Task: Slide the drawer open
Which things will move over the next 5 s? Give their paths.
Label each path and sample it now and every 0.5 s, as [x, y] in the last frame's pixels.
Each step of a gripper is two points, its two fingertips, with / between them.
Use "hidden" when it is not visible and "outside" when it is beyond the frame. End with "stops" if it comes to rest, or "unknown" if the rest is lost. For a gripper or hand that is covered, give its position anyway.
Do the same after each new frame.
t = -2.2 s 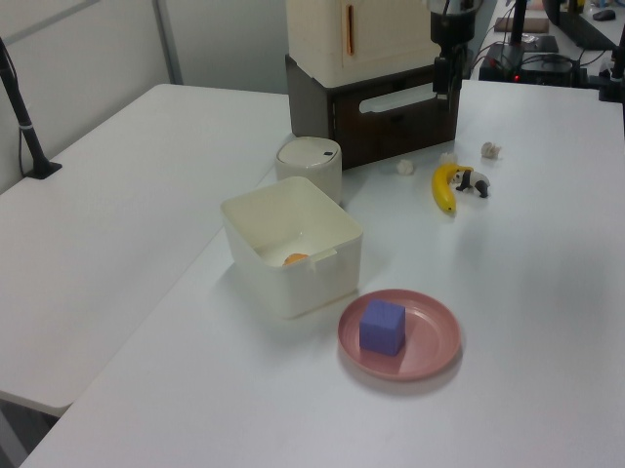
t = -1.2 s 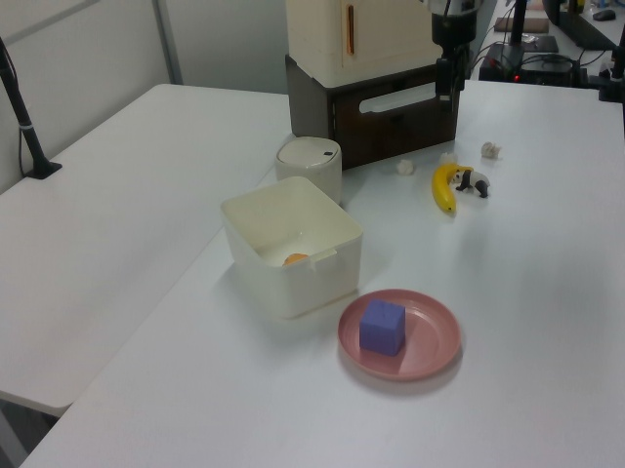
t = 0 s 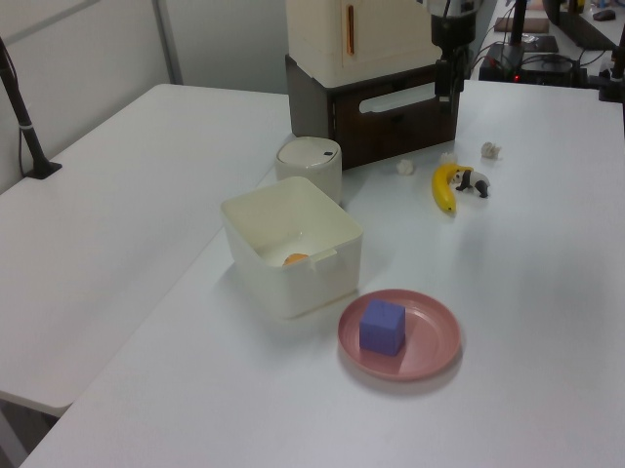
gripper: [457, 90]/[446, 110] [457, 90]/[446, 110] [452, 88]/[455, 108] [453, 69]/[472, 86] [446, 61]/[465, 80] [426, 62]/[444, 88] [418, 73]/[435, 101] [414, 85]/[428, 113] [412, 87]/[425, 114] [401, 92]/[410, 118] [397, 100]/[403, 116]

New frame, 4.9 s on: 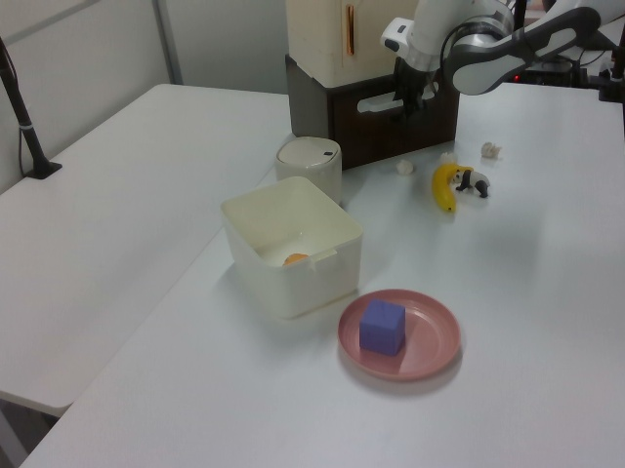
dark brown drawer with white handle: [380, 88] [381, 89] [384, 91] [384, 91] [382, 90] [382, 90] [383, 91] [390, 97] [398, 105] stops
gripper: [398, 101]/[404, 117] [398, 99]/[403, 110] [405, 101]/[409, 110] [406, 99]/[409, 108] [407, 93]/[410, 102] [404, 103]/[407, 112] [404, 105]/[405, 111] [413, 114]/[415, 119] [425, 126]/[427, 131] [425, 128]/[430, 141] [418, 113]/[426, 147]

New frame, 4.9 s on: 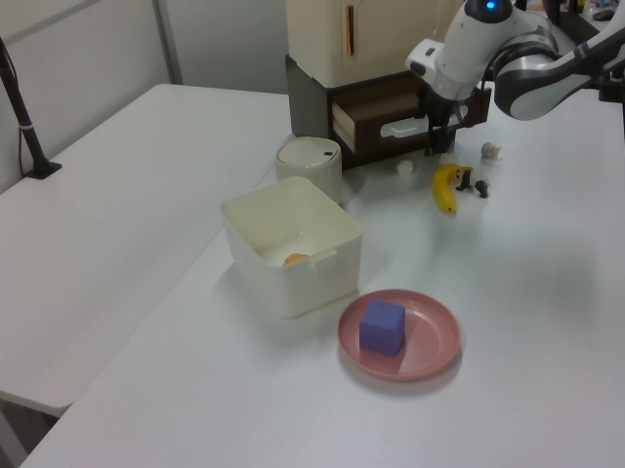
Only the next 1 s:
gripper: [419, 116]/[428, 151] [421, 119]/[418, 153] [447, 128]/[437, 153]

